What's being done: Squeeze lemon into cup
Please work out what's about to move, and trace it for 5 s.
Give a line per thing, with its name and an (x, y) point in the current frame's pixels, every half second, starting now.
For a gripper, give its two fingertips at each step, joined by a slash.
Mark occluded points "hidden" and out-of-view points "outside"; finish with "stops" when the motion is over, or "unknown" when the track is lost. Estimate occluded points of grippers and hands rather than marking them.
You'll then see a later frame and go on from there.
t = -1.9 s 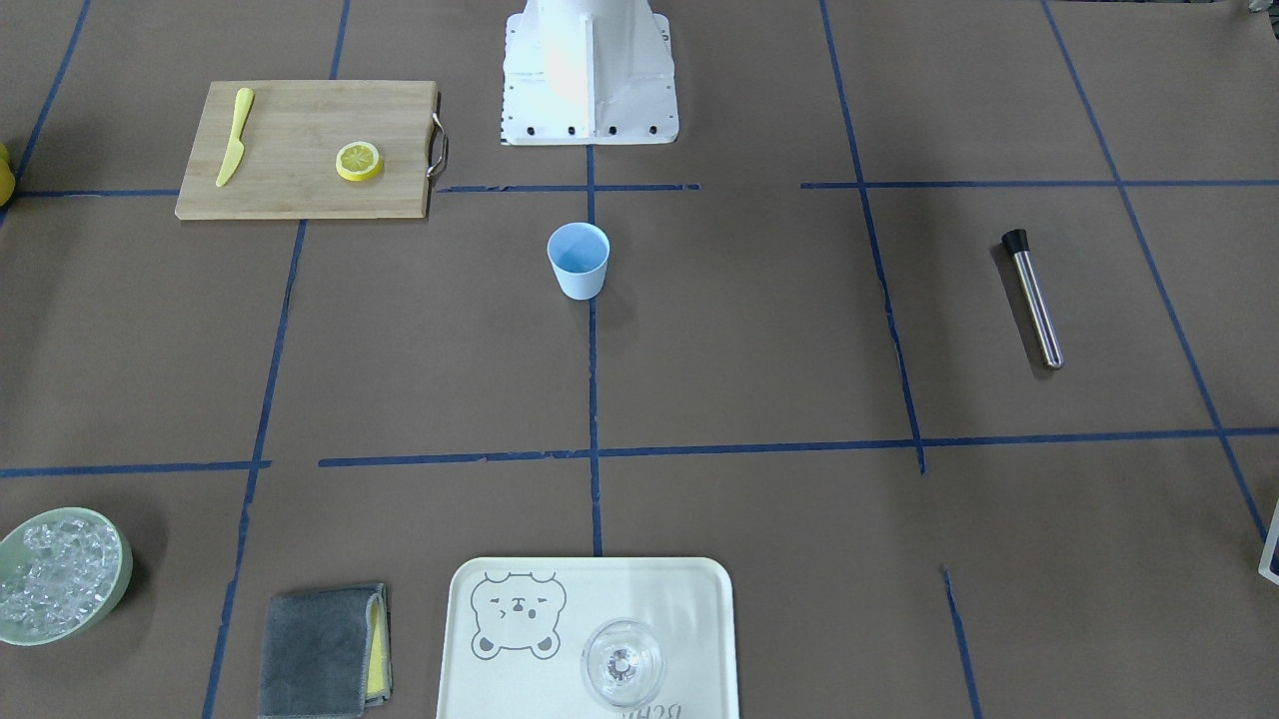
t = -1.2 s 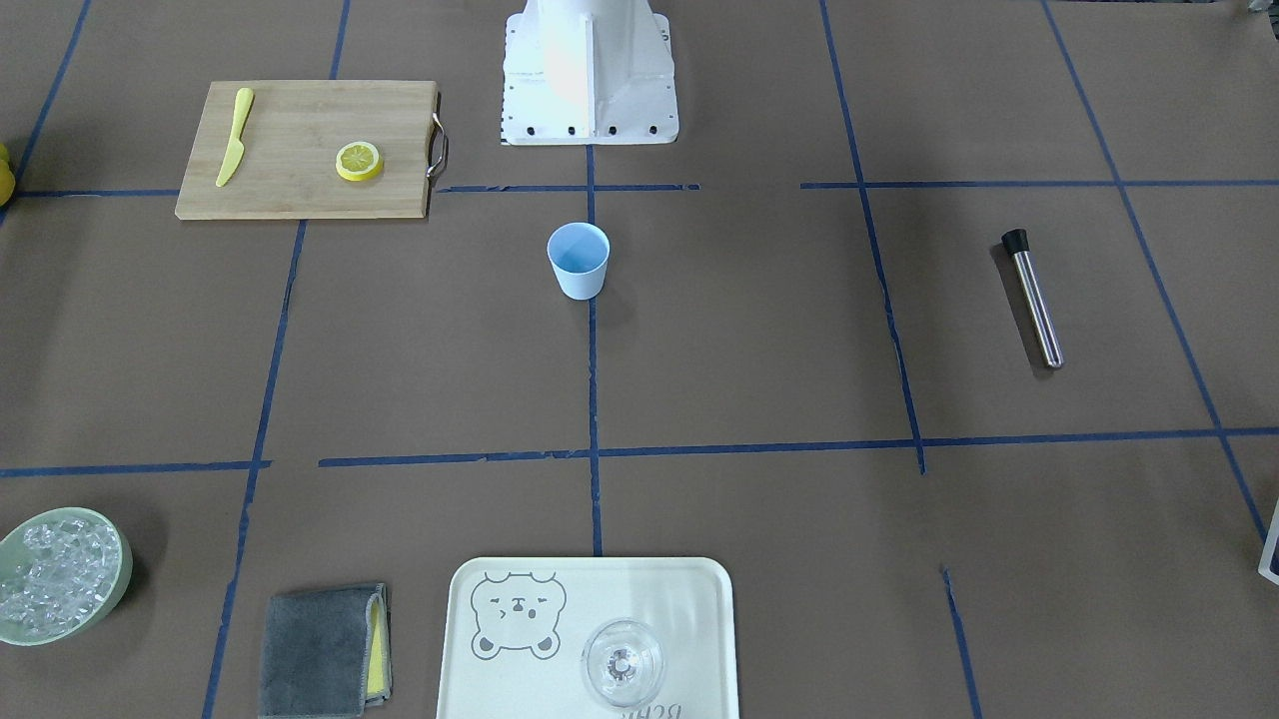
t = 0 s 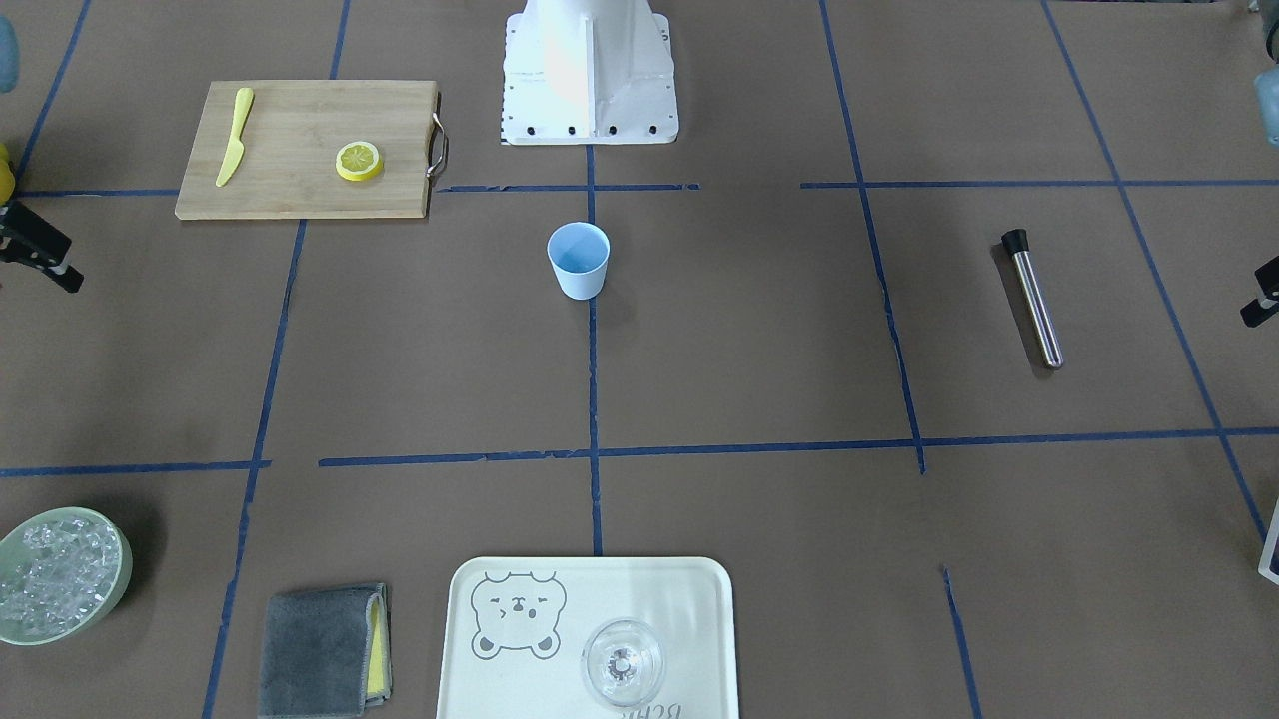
yellow lemon slice: (358, 158) (358, 158) (358, 158) (358, 158) (358, 158) (358, 158) (360, 157) (361, 156) (362, 148) (362, 138) (461, 176)
yellow lemon slice: (358, 162) (358, 162) (358, 162) (358, 162) (358, 162) (358, 162) (365, 163) (372, 164) (410, 174) (456, 188) (464, 190)
robot's right gripper: (74, 284)/outside (245, 220)/(175, 224) (355, 176)/(291, 177) (378, 155)/(315, 155) (384, 156)/(322, 157) (387, 160)/(328, 160) (385, 159)/(339, 159) (381, 160)/(342, 160) (377, 154)/(347, 155) (376, 141)/(342, 140) (483, 186)/(447, 182)

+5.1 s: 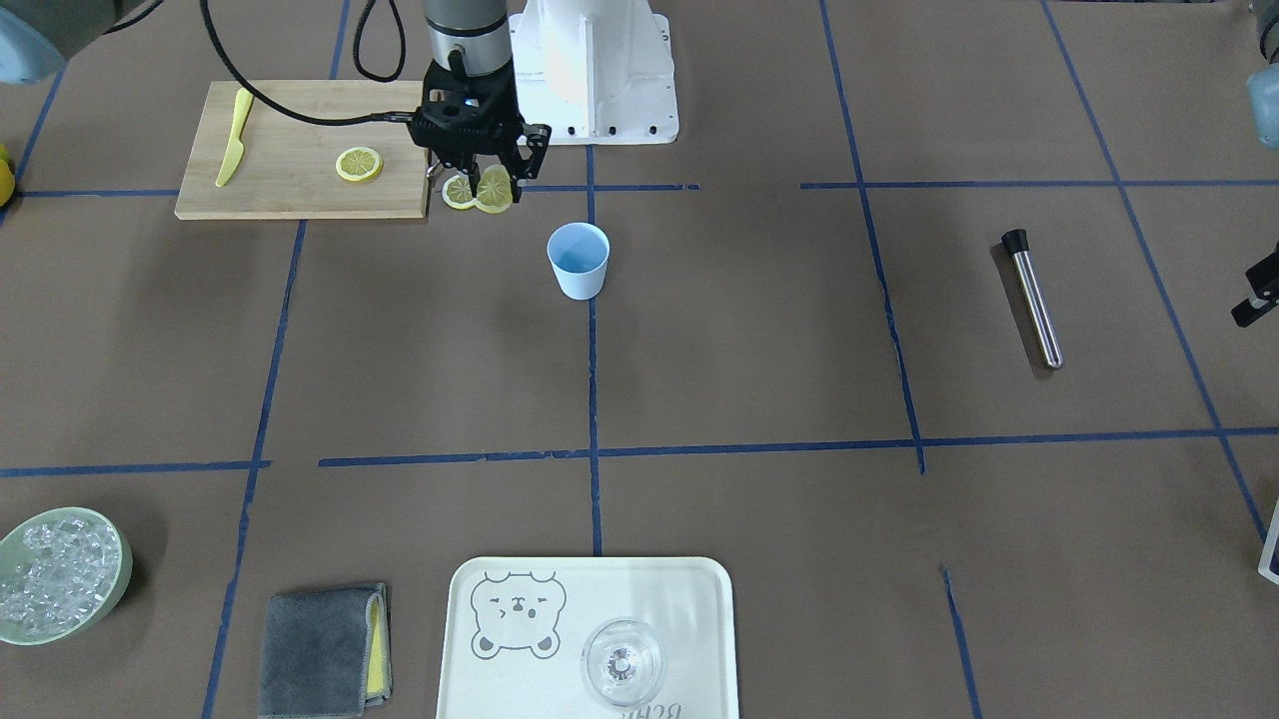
yellow lemon slice: (494, 190) (522, 214) (550, 238) (578, 262) stops
robot's left gripper: outside/(1241, 322) outside/(1242, 325) outside/(1242, 326) outside/(1242, 328) (1244, 348)/(1169, 334) (1132, 340)/(1063, 336) (1103, 314)/(1039, 314) (1086, 309)/(1023, 308) (1075, 312)/(1016, 311) (1050, 316)/(1028, 315) (1036, 312)/(1016, 310)
robot's right gripper: (515, 200)/(480, 196) (581, 234)/(547, 229) (600, 248)/(564, 243) (600, 247)/(551, 239) (569, 225)/(495, 210) (392, 253)/(302, 245) (224, 278)/(119, 274) (196, 282)/(92, 282) (185, 284)/(81, 283) (182, 283)/(78, 282) (138, 283)/(31, 284)

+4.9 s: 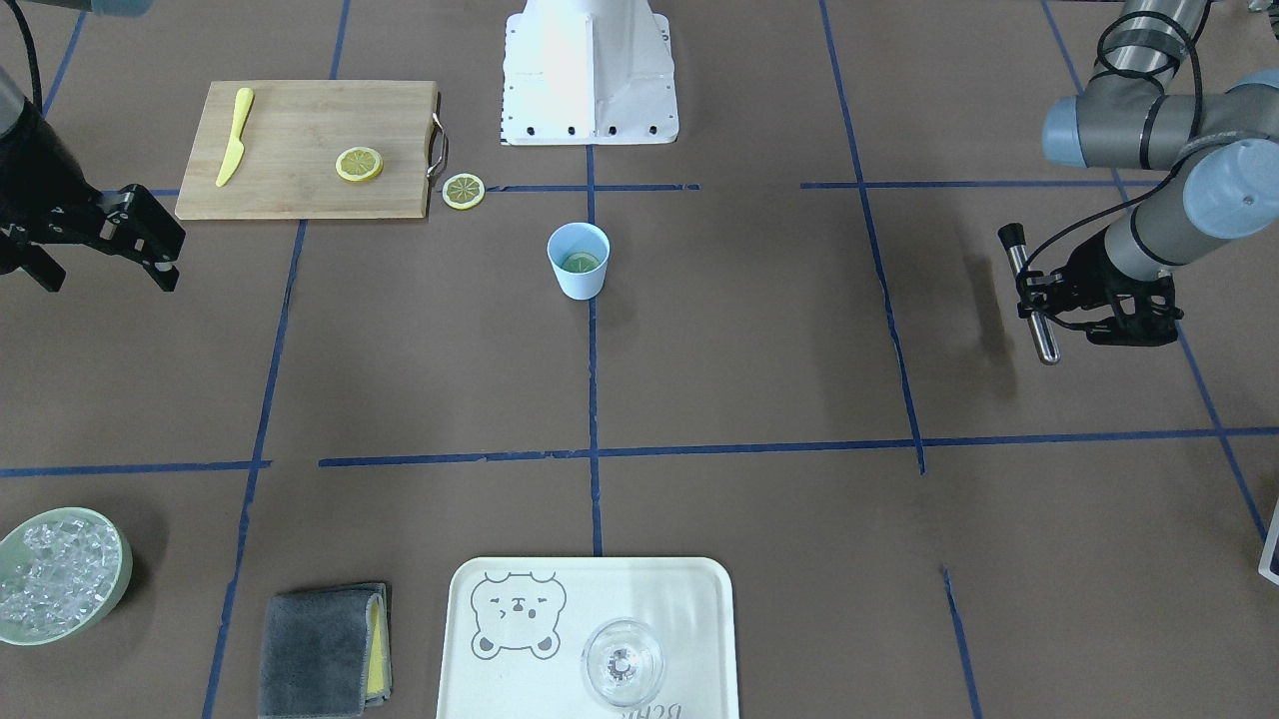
steel muddler with black tip: (1029, 292) (982, 293) (934, 294) (870, 288) (748, 253) (664, 230) (611, 217) (575, 213) (574, 230) (579, 247) (632, 261)
robot's left gripper: (1040, 311)/(1021, 310) (1035, 334)/(1011, 330) (986, 339)/(957, 330) (892, 308)/(861, 294) (752, 257)/(723, 242) (650, 235)/(624, 224) (589, 213)/(566, 202) (580, 223)/(557, 212) (581, 246)/(559, 236) (578, 246)/(556, 236) (565, 201)/(542, 188)
robot's right gripper: (166, 282)/(60, 282) (9, 285)/outside outside outside outside outside outside outside outside outside outside

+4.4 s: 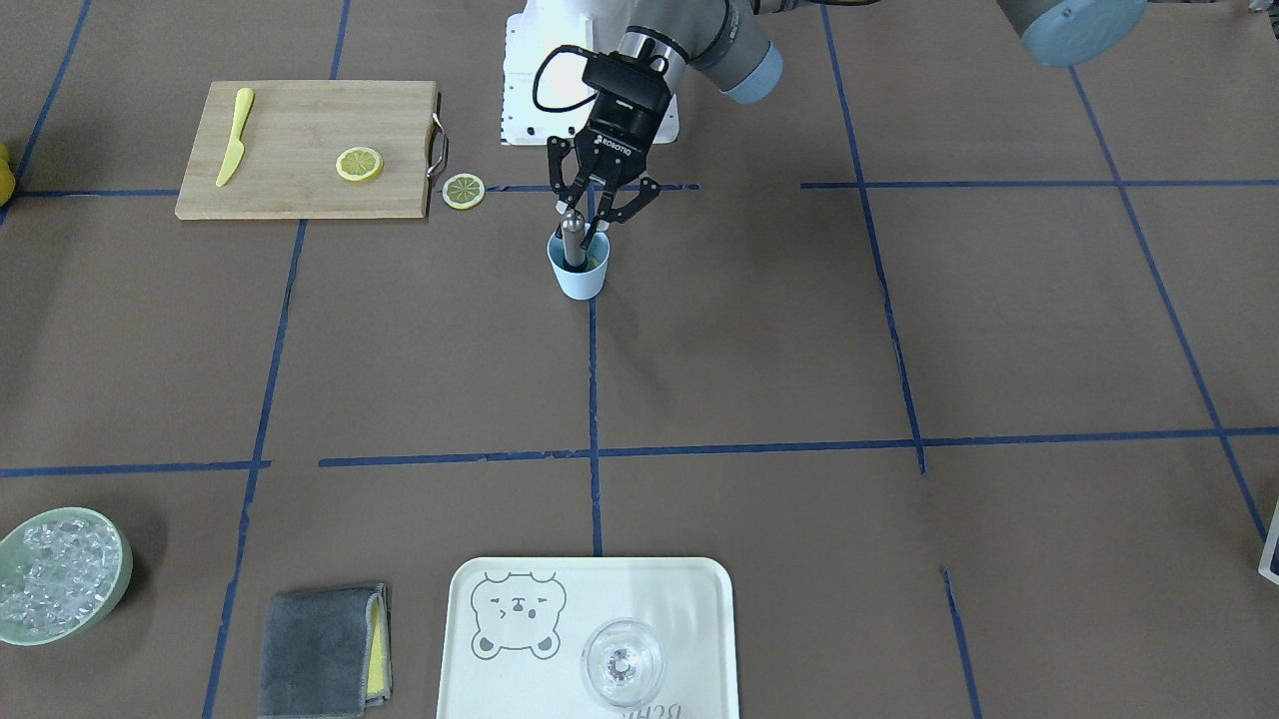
steel muddler with black tip: (574, 246) (626, 259) (679, 273) (756, 277) (858, 272) (936, 271) (952, 282) (968, 293) (973, 303) stops
robot's left gripper: (579, 248)/(558, 238) (564, 205)/(542, 192) (627, 247)/(603, 234) (806, 311)/(783, 300) (919, 304)/(896, 300) (953, 287)/(931, 290) (980, 299)/(959, 303) (986, 308)/(965, 312) (993, 319)/(972, 321) (1015, 312)/(948, 321) (1079, 337)/(1003, 353)

